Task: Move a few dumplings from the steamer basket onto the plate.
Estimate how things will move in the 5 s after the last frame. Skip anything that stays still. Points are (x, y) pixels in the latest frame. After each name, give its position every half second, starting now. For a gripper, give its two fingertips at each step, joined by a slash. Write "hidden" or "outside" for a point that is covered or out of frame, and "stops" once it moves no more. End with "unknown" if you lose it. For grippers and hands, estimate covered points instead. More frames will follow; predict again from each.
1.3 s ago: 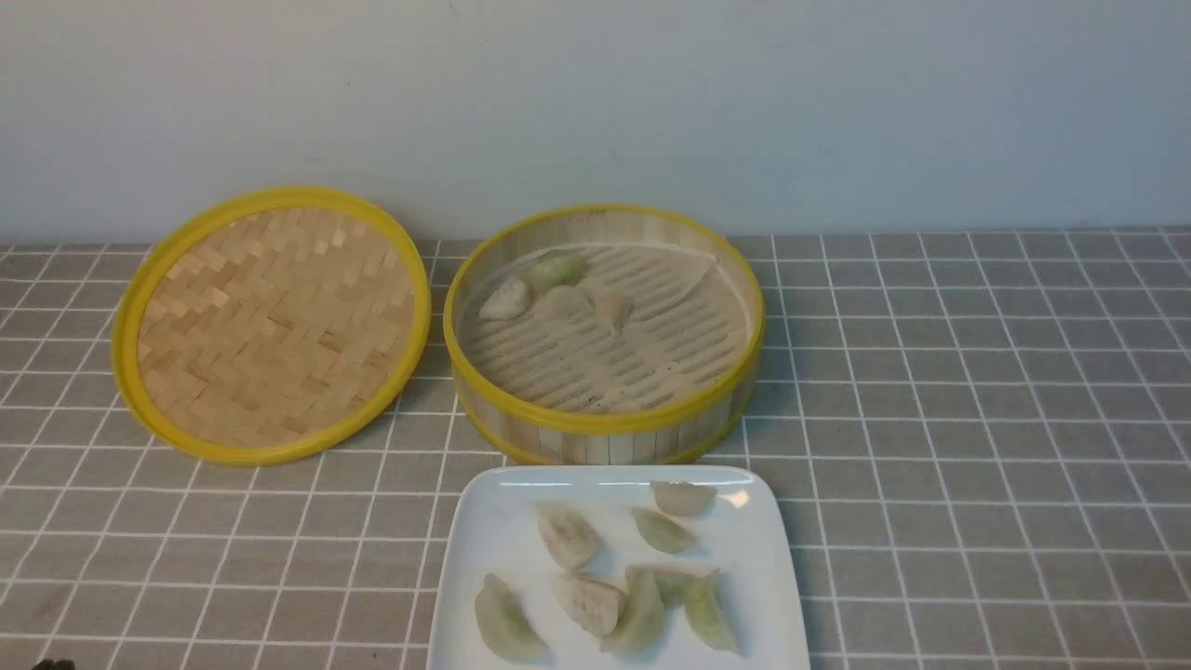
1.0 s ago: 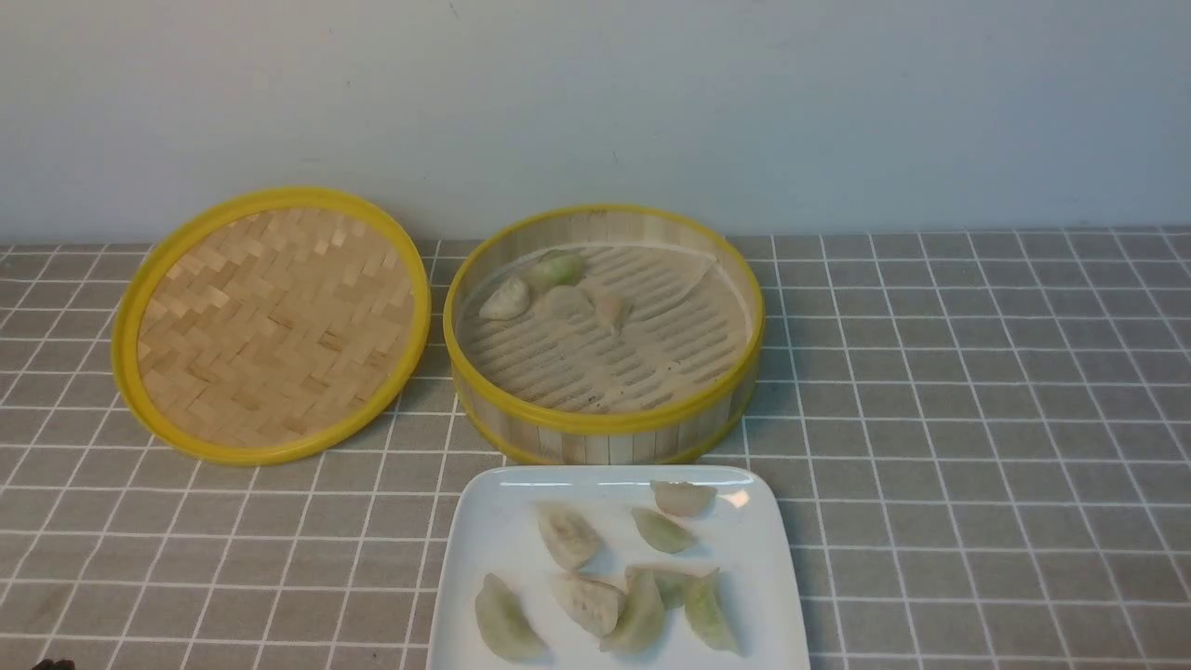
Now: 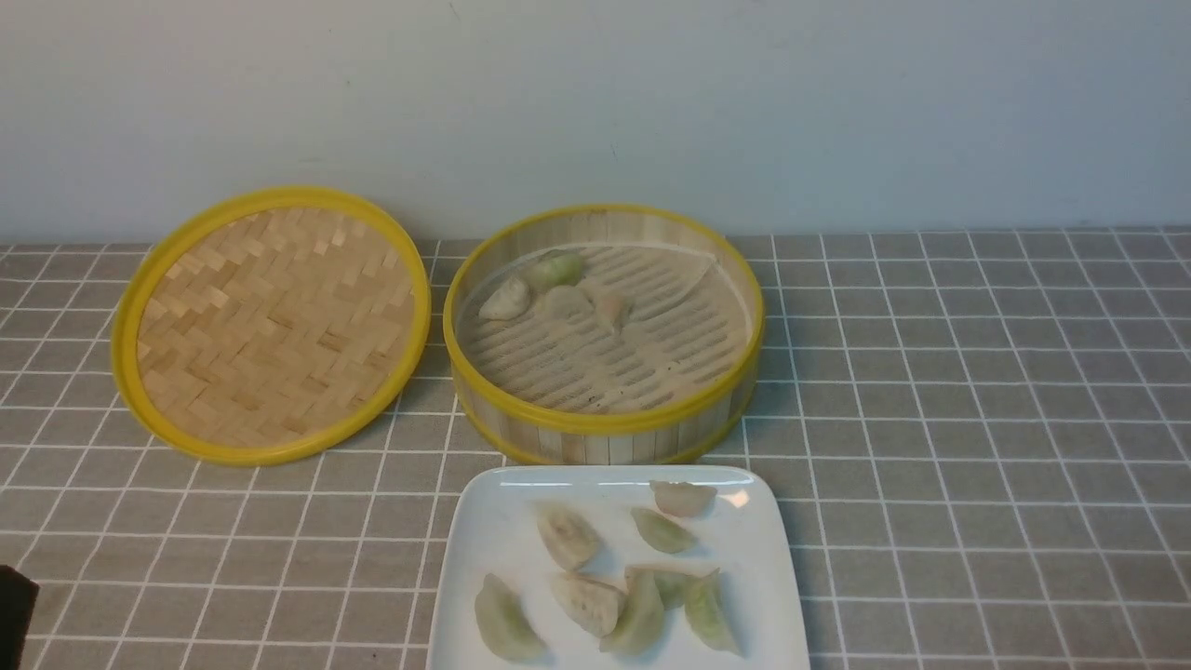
robot's left gripper: (42, 600)/(42, 600) outside (267, 249)/(267, 249) (489, 268)/(489, 268) (518, 272)/(521, 273) (509, 295)/(540, 308) (519, 320)/(537, 327) (526, 192)/(548, 197) (504, 596)/(527, 608) outside (569, 639)/outside

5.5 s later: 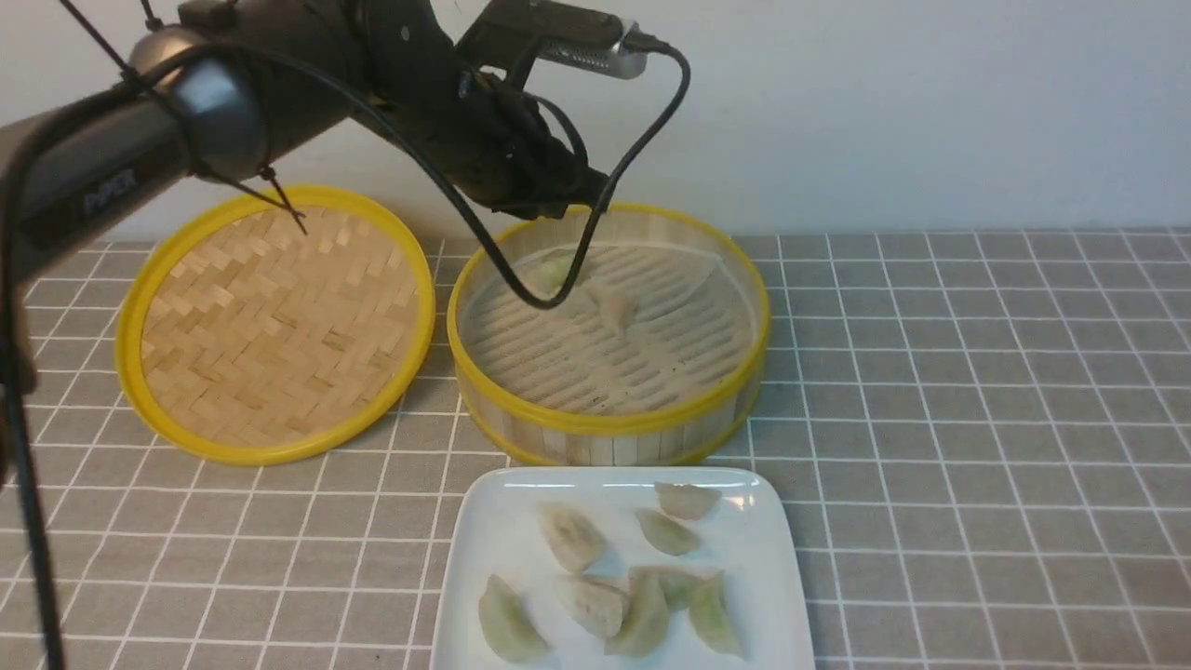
pale beige dumpling: (562, 303) (562, 303) hidden hidden (538, 169) (458, 313) hidden hidden hidden (560, 666) (560, 666)
robot's left gripper: (577, 214)/(578, 214) (566, 267)/(598, 274) (561, 300)/(601, 309) (570, 311)/(591, 316) (558, 214)/(578, 220) (469, 305)/(493, 313) (527, 629)/(548, 641) (549, 668)/outside (581, 315)/(602, 320) (575, 253)/(584, 257) (566, 259)/(602, 274)

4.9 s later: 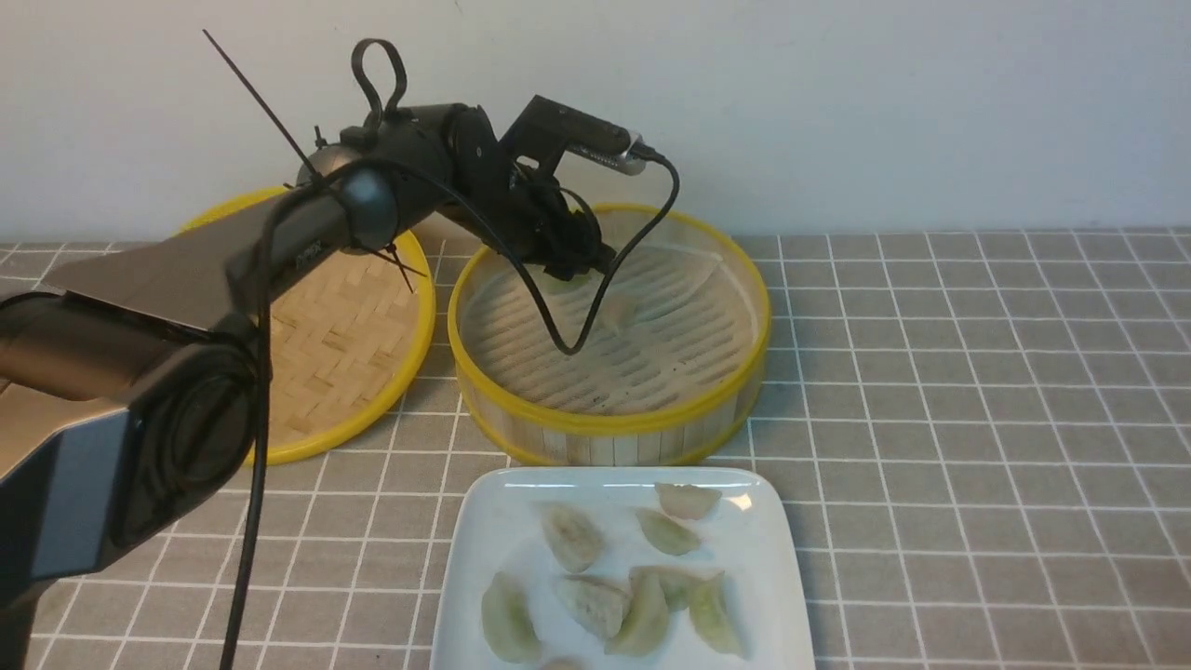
green dumpling: (564, 272) hidden (549, 169) (504, 380) hidden hidden hidden hidden hidden hidden hidden
robot's left gripper: (566, 255)/(602, 269) (570, 281)/(594, 291) (563, 177)/(589, 188) (512, 192)/(544, 201) (525, 609)/(555, 628) outside (673, 658)/outside (678, 444)/(679, 445) (371, 314)/(371, 314) (104, 487)/(104, 487) outside

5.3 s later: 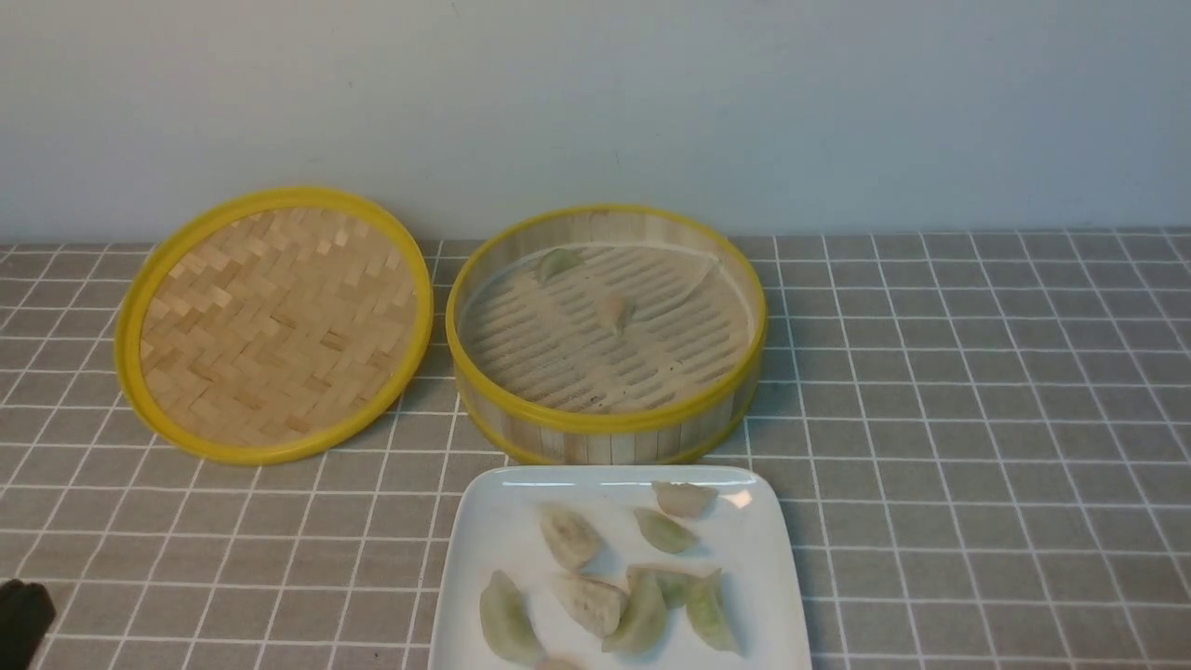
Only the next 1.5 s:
robot's left gripper: (54, 618)/(54, 618) outside stops

